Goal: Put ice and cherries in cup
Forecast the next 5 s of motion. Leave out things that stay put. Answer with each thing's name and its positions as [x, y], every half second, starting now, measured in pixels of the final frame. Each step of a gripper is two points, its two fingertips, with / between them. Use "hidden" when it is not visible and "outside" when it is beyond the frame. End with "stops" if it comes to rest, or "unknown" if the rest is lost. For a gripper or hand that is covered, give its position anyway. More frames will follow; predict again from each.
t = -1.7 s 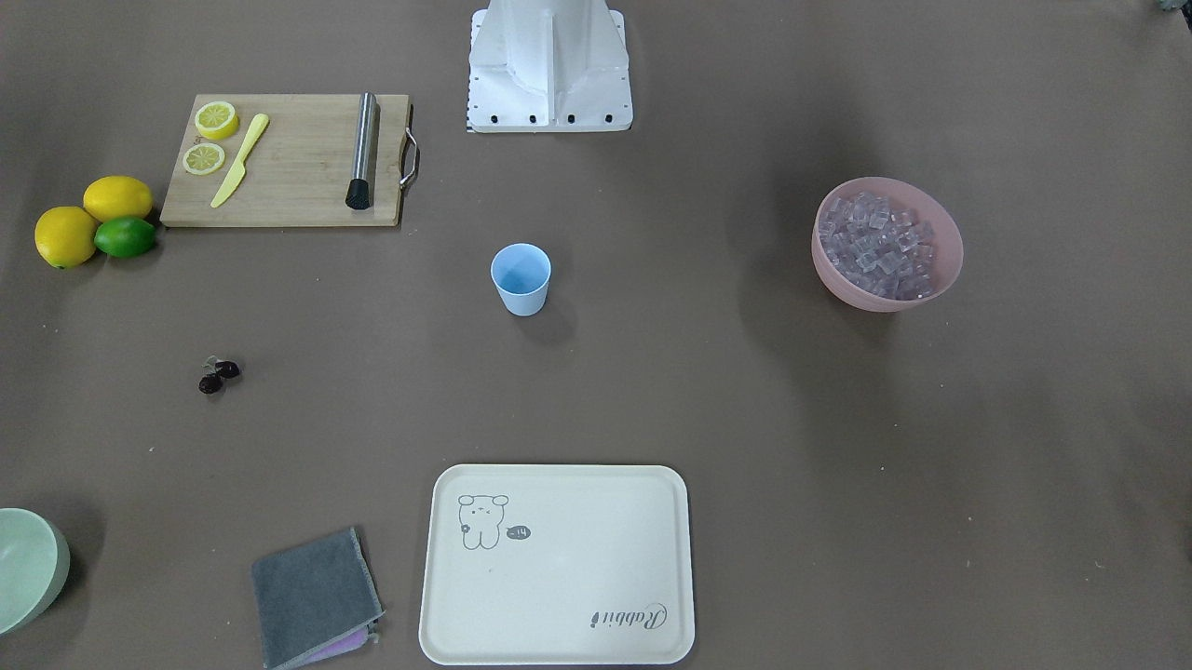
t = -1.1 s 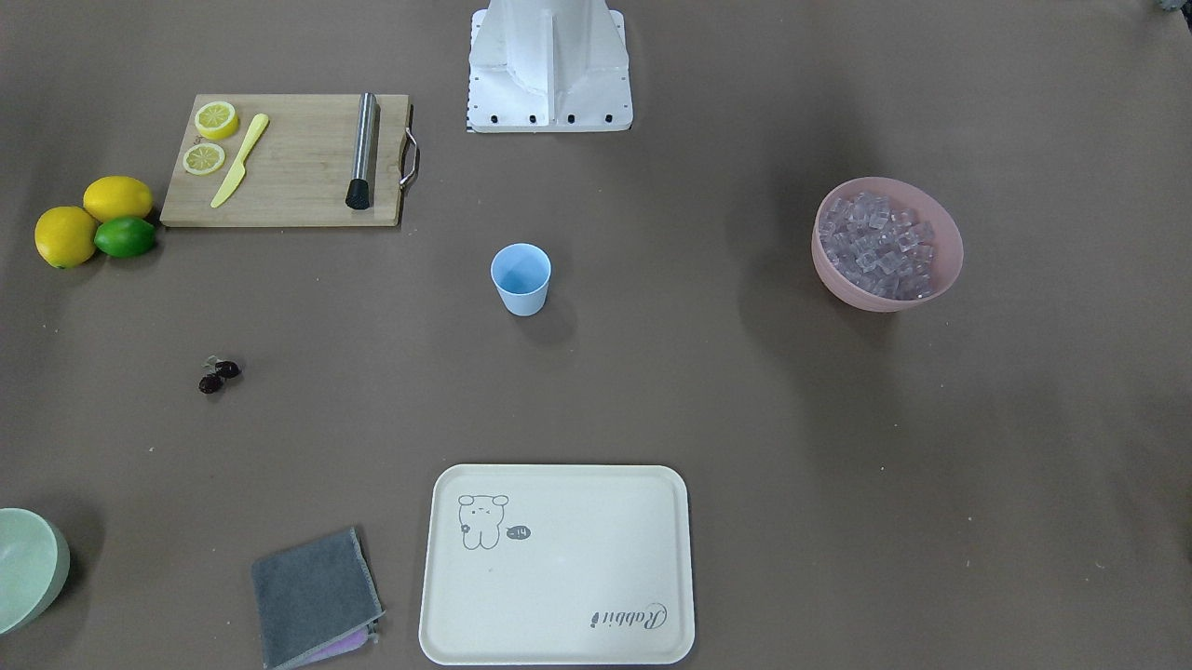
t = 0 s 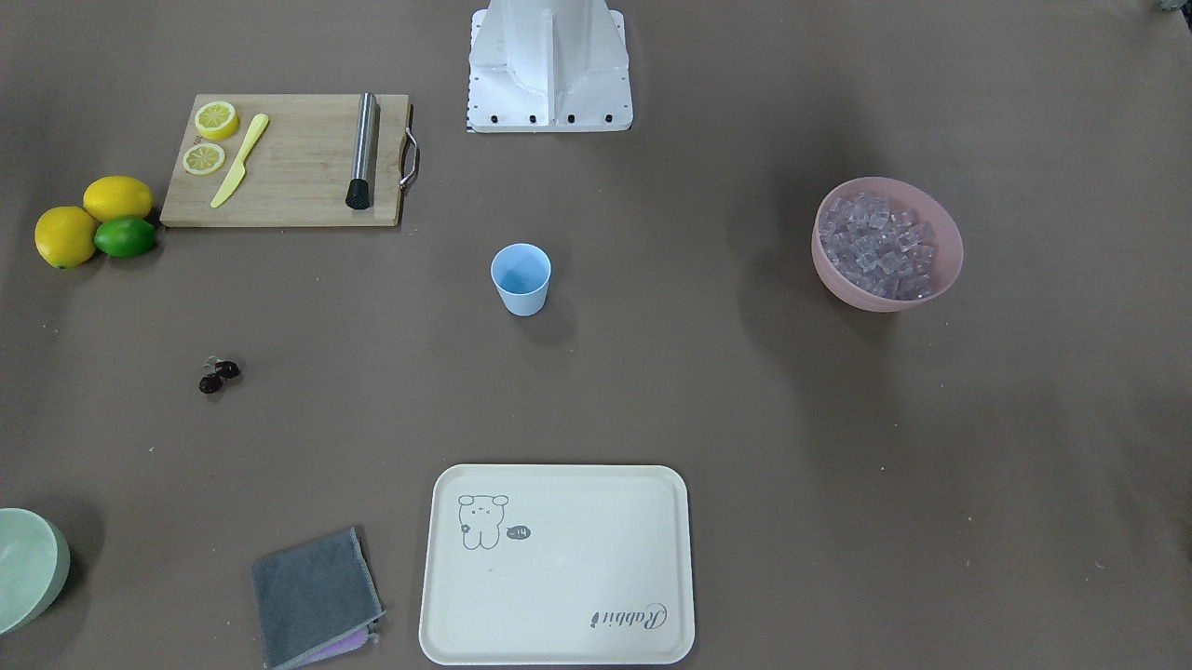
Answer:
robot's left gripper: outside outside outside outside outside outside/[1121, 213] [1058, 250]/[985, 225] [961, 258]/[895, 233] [909, 275]/[859, 254] [904, 290]/[857, 271] [903, 297]/[857, 280]

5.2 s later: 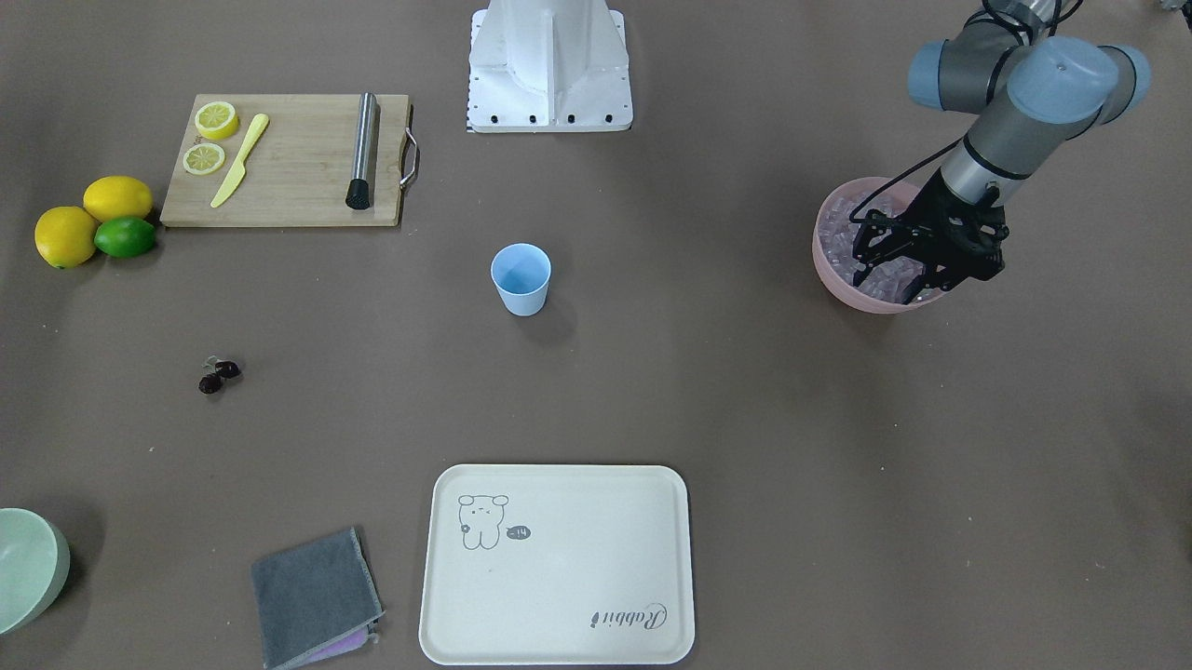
robot's left gripper: [901, 300]/[856, 283] [899, 299]/[859, 283] [901, 293]/[859, 277] [913, 285]/[859, 264] [904, 282]/[849, 259] [895, 281]/[841, 258] [894, 283]/[841, 260] [894, 285]/[841, 263] [888, 285]/[835, 262] [880, 285]/[826, 260] [871, 285]/[827, 265]

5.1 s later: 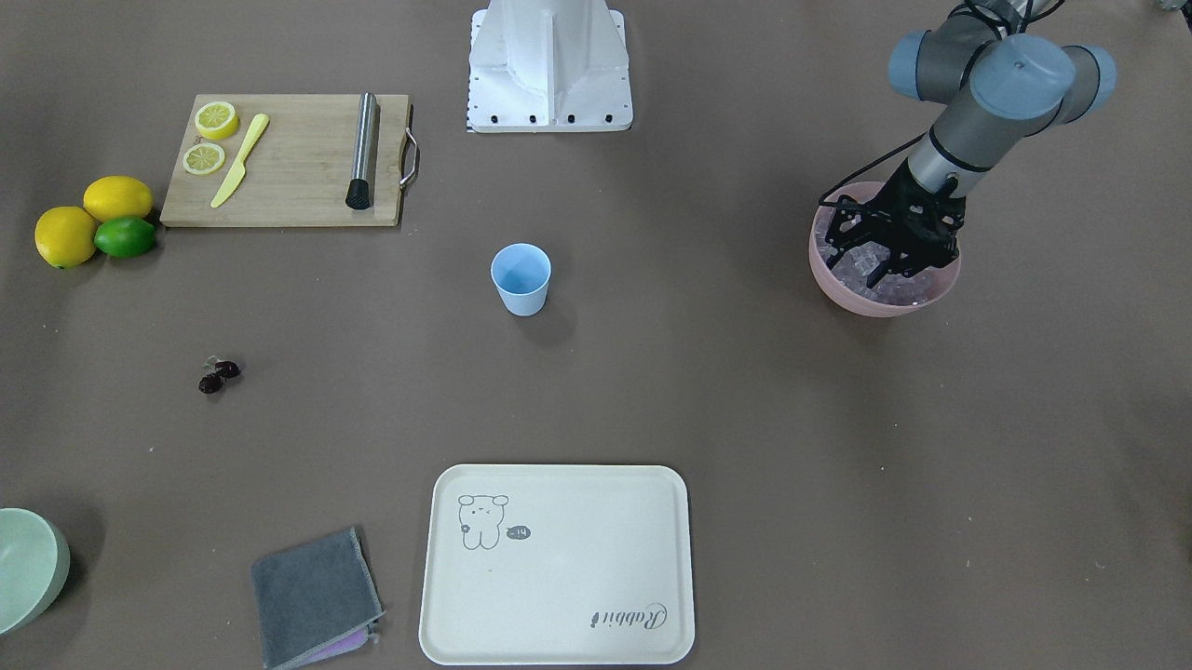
robot's left gripper: [869, 284]/[828, 266] [860, 281]/[838, 271] [854, 275]/[853, 275] [879, 281]/[837, 263] [894, 282]/[835, 257] [894, 284]/[835, 260] [889, 286]/[831, 262] [888, 286]/[830, 262] [886, 285]/[835, 265] [879, 284]/[841, 268] [862, 278]/[855, 275]

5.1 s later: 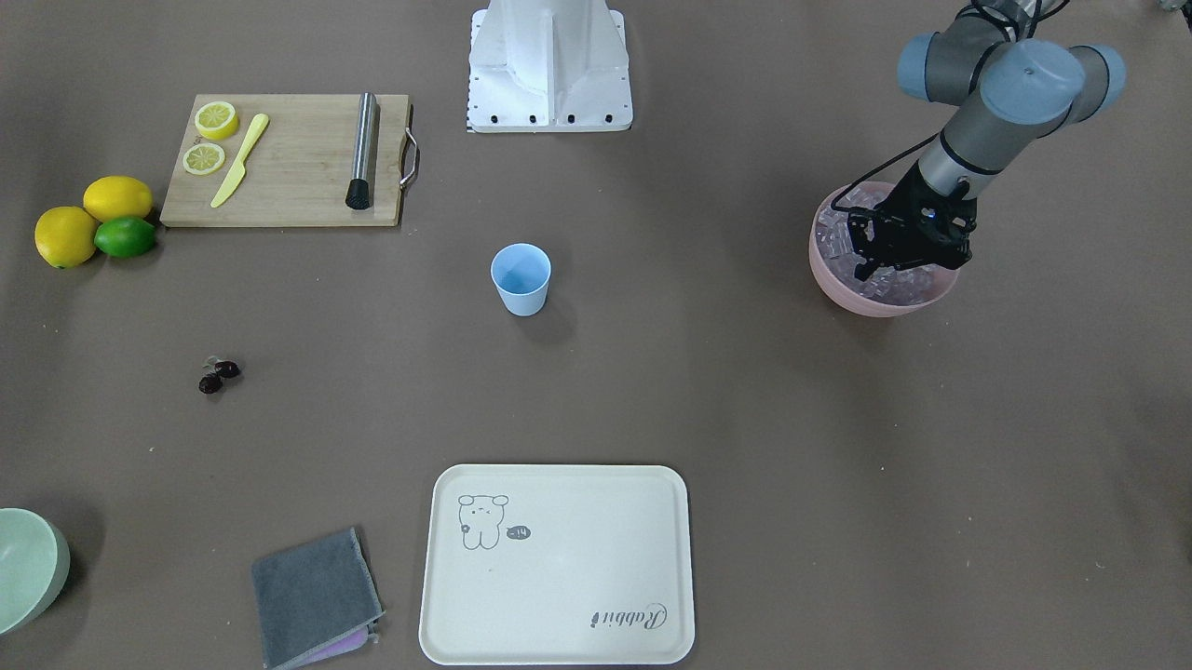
robot's left gripper: [861, 277]/[857, 276] [874, 268]/[861, 262] [919, 264]/[868, 242] [916, 271]/[875, 255] [917, 275]/[875, 264] [910, 274]/[868, 267] [906, 267]/[869, 263] [901, 266]/[865, 261] stops

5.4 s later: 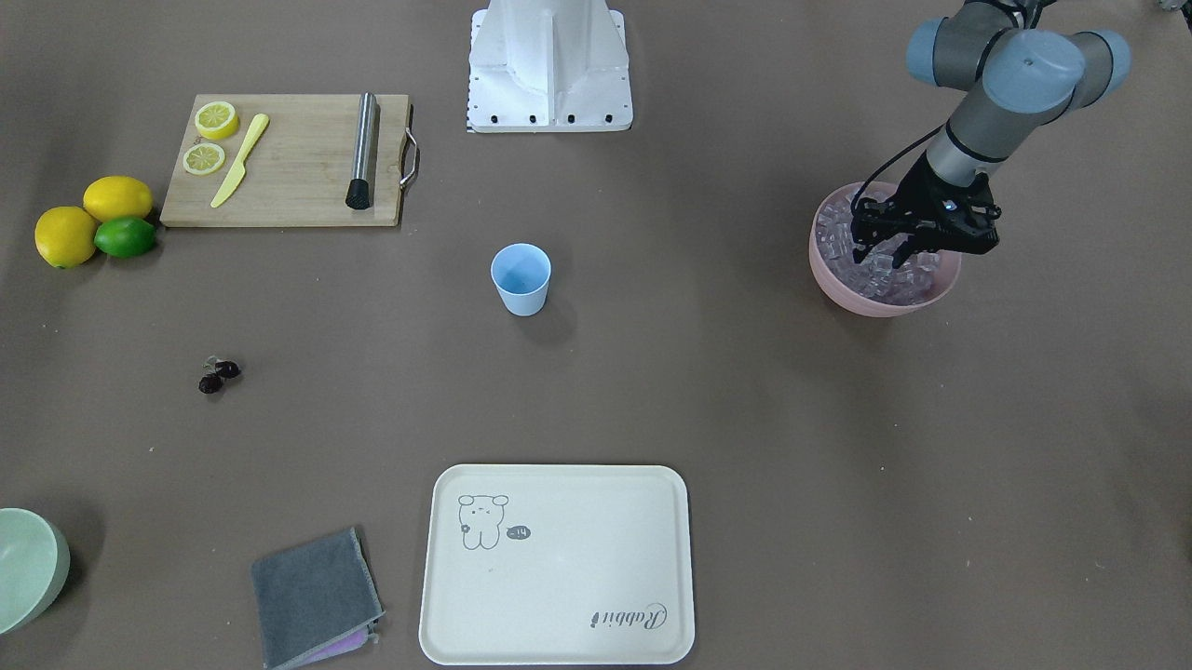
clear ice cube: [877, 266] [875, 254] [872, 241] [870, 228] [763, 228] [643, 228] [531, 230] [527, 250] [524, 270] [521, 285] [521, 285]
robot's left gripper: [890, 265]/[858, 260] [890, 263]/[862, 258] [905, 240]/[876, 235] [889, 234]/[858, 224] [717, 228]/[685, 218] [570, 223]/[538, 214] [546, 237]/[515, 229] [539, 258]/[508, 250] [547, 255]/[497, 242] [577, 227]/[507, 208] [746, 216]/[673, 198]

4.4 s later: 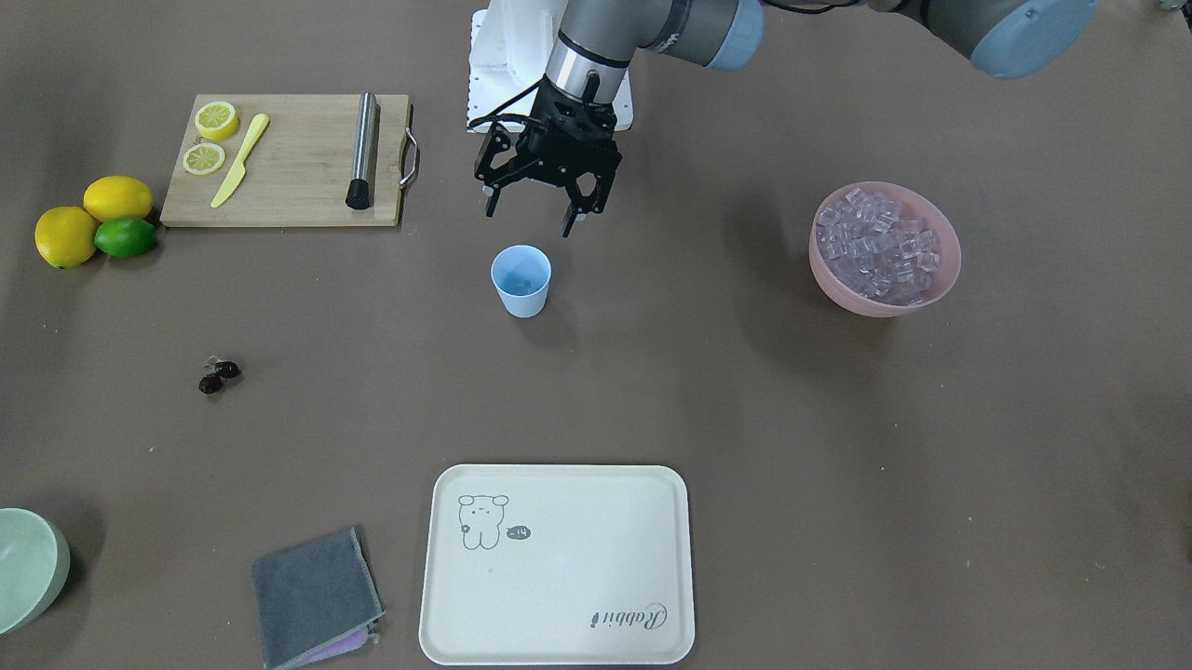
robot's left gripper: [561, 235]/[494, 216] [706, 219]/[632, 200] [836, 199]/[768, 187] [897, 193]/[835, 181] [902, 203]/[843, 193] [892, 218]/[842, 209] [876, 213]/[832, 204] [871, 210]/[834, 202] [889, 206]/[852, 197] stops

